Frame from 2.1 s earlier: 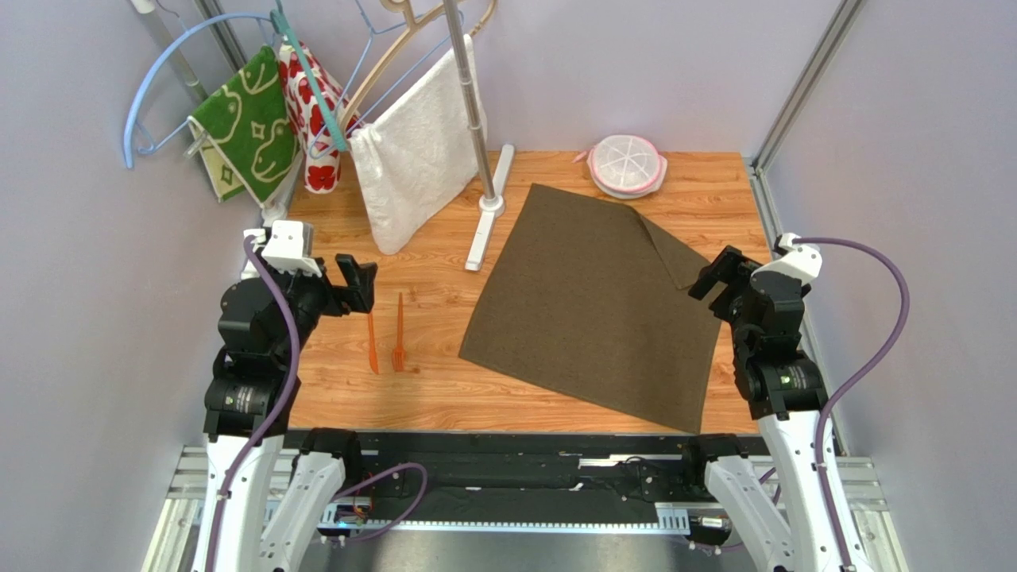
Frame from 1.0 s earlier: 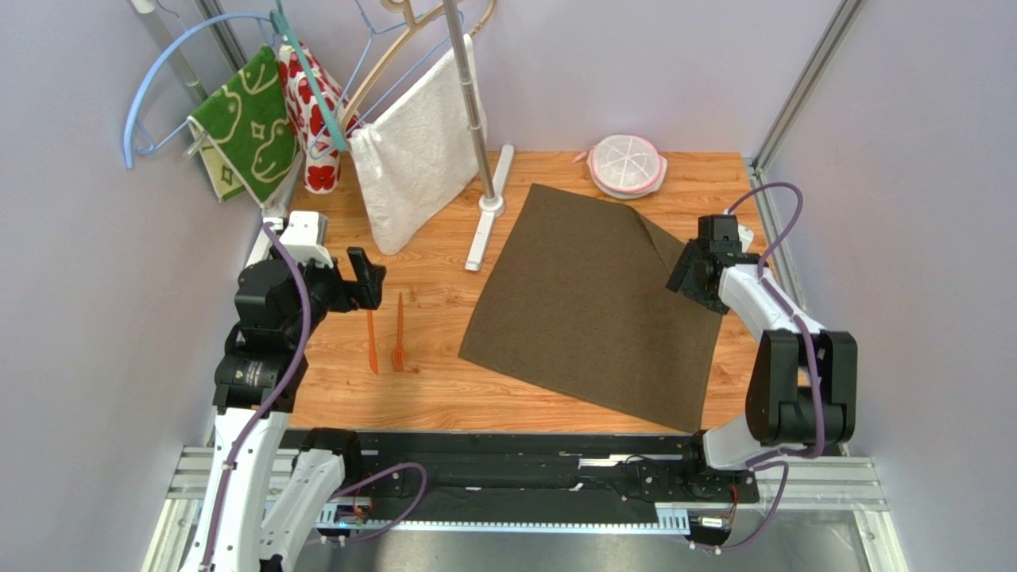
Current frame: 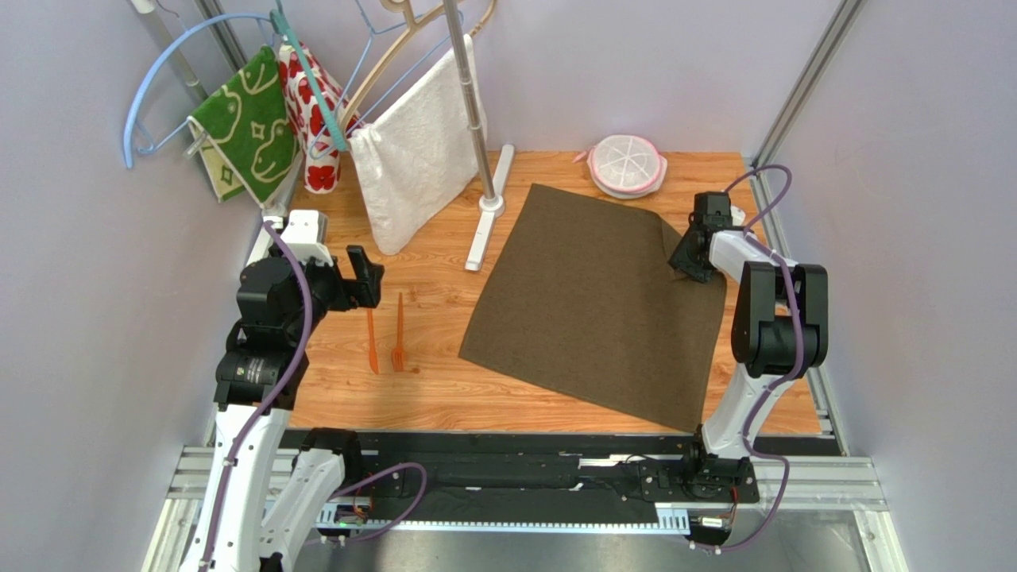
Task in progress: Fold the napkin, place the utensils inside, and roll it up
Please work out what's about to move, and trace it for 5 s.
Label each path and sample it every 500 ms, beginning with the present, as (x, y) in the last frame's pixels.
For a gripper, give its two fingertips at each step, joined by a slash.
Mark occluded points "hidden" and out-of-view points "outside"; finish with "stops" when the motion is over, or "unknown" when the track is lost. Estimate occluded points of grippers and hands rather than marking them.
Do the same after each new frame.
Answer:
robot's left gripper: (335, 264)/(381, 265) (333, 264)/(380, 265) (332, 264)/(378, 264) (333, 264)/(379, 264) (332, 264)/(379, 264) (331, 264)/(378, 264) (331, 264)/(378, 264) (332, 264)/(378, 264) (332, 264)/(379, 265) (331, 264)/(378, 264) (360, 268)/(397, 270)
robot's right gripper: (680, 267)/(694, 275) (689, 267)/(690, 267) (685, 261)/(690, 266) (676, 267)/(690, 277) (679, 264)/(693, 273) (685, 261)/(690, 264) (697, 249)/(698, 250) (683, 239)/(694, 247) (666, 239)/(678, 247) (684, 232)/(696, 241) (692, 243)/(706, 251)

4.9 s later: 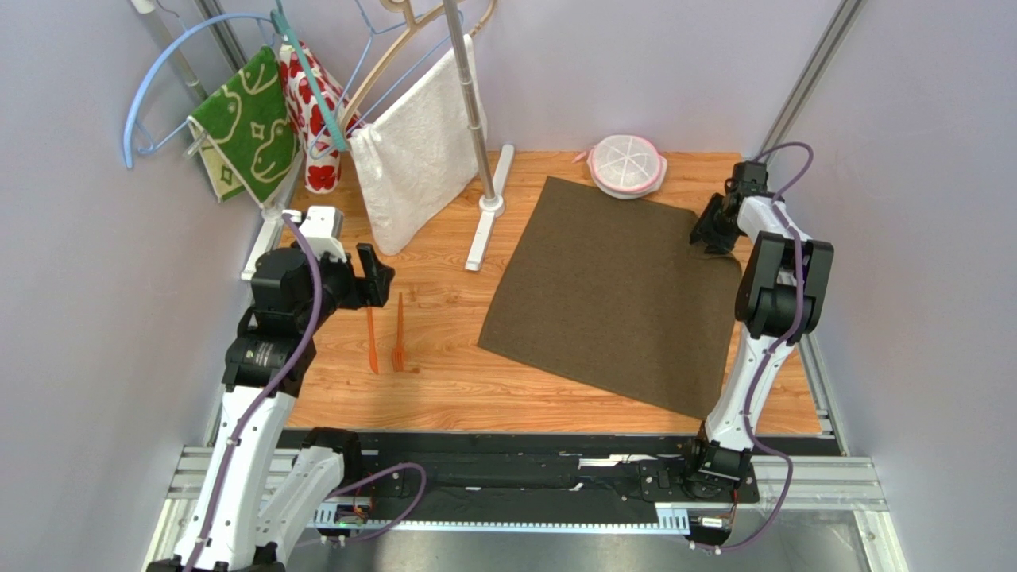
robot's left gripper: (354, 266)/(392, 269) (404, 290)/(438, 288) (468, 300)/(499, 302) (509, 310)/(539, 313) (478, 285)/(514, 287) (364, 251)/(409, 249) (350, 274)/(394, 271) stops
robot's right gripper: (694, 241)/(708, 249) (695, 251)/(707, 255) (704, 252)/(704, 252) (733, 224)/(733, 224) (716, 219)/(738, 228) (549, 294)/(569, 290) (469, 347)/(482, 339) (471, 347)/(482, 341) (474, 344)/(478, 341) (467, 349)/(467, 349) (499, 334)/(499, 334)

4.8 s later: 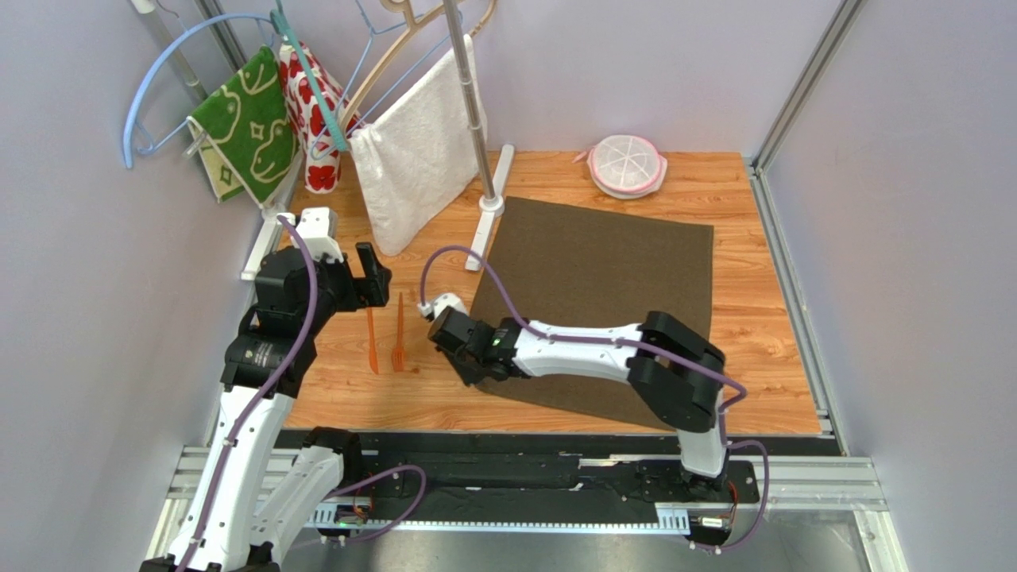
brown cloth napkin: (596, 311) (621, 300) (633, 290) (637, 285) (640, 282) (643, 279) (647, 275) (649, 273) (653, 271) (659, 268) (661, 268)
robot's right gripper: (468, 366)/(468, 366) (605, 272)/(605, 272) (678, 248)/(678, 248) (699, 238)/(699, 238) (701, 232)/(701, 232) (707, 222)/(707, 222) (712, 219)/(712, 219) (714, 210)/(714, 210) (715, 204)/(715, 204) (705, 211)/(741, 211) (630, 257)/(657, 254)

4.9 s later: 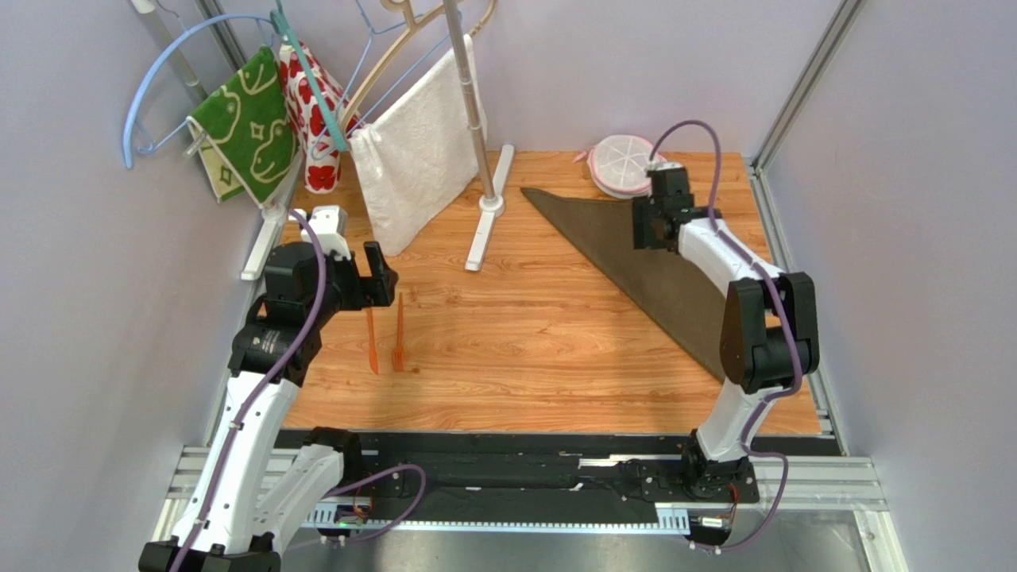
orange plastic fork: (399, 334) (399, 334) (399, 334) (399, 334) (404, 333) (422, 330) (471, 309) (497, 302) (528, 286) hidden hidden
robot's left gripper: (350, 275)/(394, 274) (342, 275)/(386, 272) (364, 334)/(392, 324) (386, 346)/(410, 337) (399, 354)/(410, 350) (422, 351)/(427, 350) (475, 331)/(478, 331) (493, 328)/(496, 327) (497, 330)/(507, 329) (433, 272)/(465, 270) (392, 263)/(430, 264)
robot's right gripper: (647, 241)/(675, 239) (544, 303)/(566, 297) (497, 314)/(520, 308) (522, 309)/(547, 304) (521, 310)/(547, 305) (518, 312)/(544, 307) (496, 315)/(518, 317) (489, 308)/(506, 311) (499, 305)/(499, 305) (604, 230)/(604, 230) (644, 258)/(644, 258)

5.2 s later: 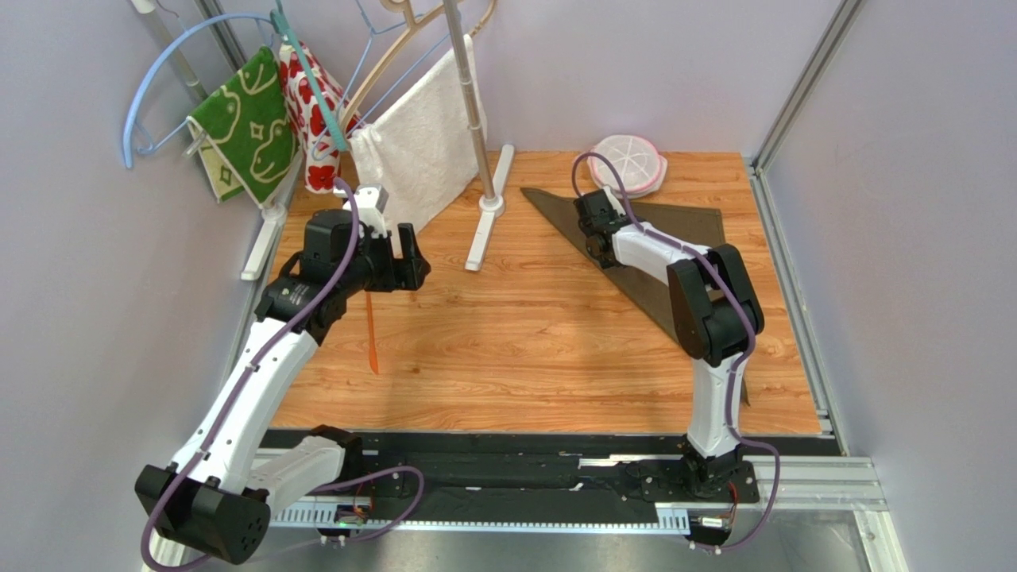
orange plastic knife: (372, 334) (372, 334) (372, 334) (372, 334) (372, 334) (372, 334) (372, 334) (372, 334) (388, 331) (409, 326) (424, 326)
robot's left gripper: (390, 265)/(428, 266) (389, 268)/(426, 267) (392, 269)/(427, 268) (393, 271)/(428, 269) (396, 272)/(429, 269) (372, 276)/(406, 269) (367, 314)/(393, 306) (365, 343)/(385, 335) (384, 341)/(395, 338) (406, 335)/(411, 334) (416, 341)/(416, 341)
robot's right gripper: (649, 252)/(649, 252) (641, 264)/(649, 257) (638, 267)/(656, 258) (655, 261)/(670, 259) (650, 282)/(664, 280) (619, 263)/(637, 260) (591, 240)/(612, 239) stops

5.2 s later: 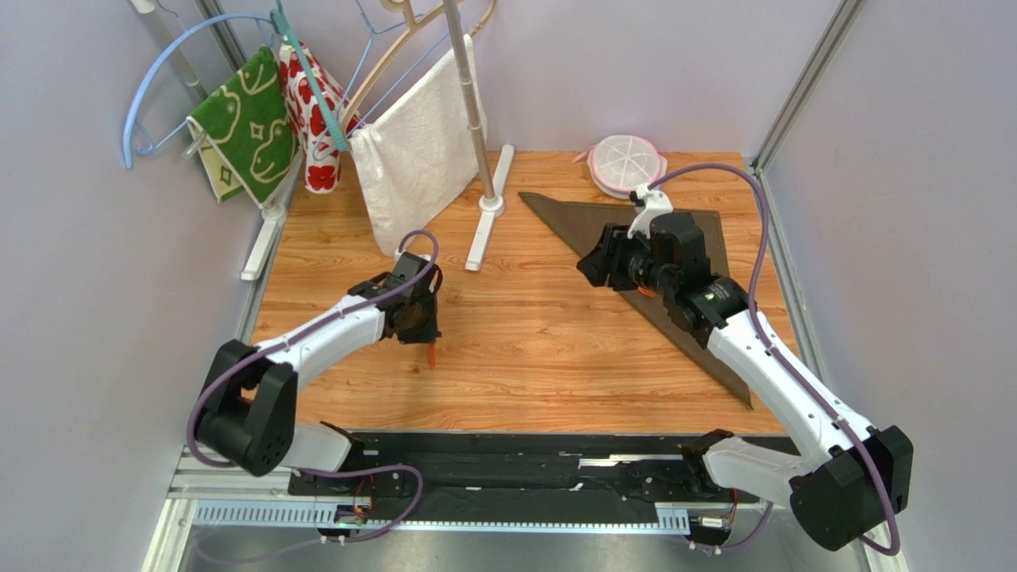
orange plastic knife: (431, 326) (485, 313) (508, 314) (535, 286) (598, 232) (628, 256) (633, 259) (637, 261) stops
robot's left gripper: (432, 339)/(432, 339) (489, 332)/(489, 332) (509, 332)/(509, 332) (496, 335)/(520, 336) (405, 270)/(438, 265) (392, 264)/(427, 262) (389, 267)/(422, 263) (391, 268)/(423, 264) (391, 271)/(423, 267) stops
robot's right gripper: (579, 264)/(599, 264) (530, 285)/(544, 289) (503, 299)/(516, 302) (512, 295)/(512, 295) (610, 214)/(611, 214) (642, 236)/(642, 236) (642, 249)/(642, 248) (637, 252)/(643, 247) (640, 238)/(663, 231) (621, 263)/(641, 267) (652, 313)/(667, 327)

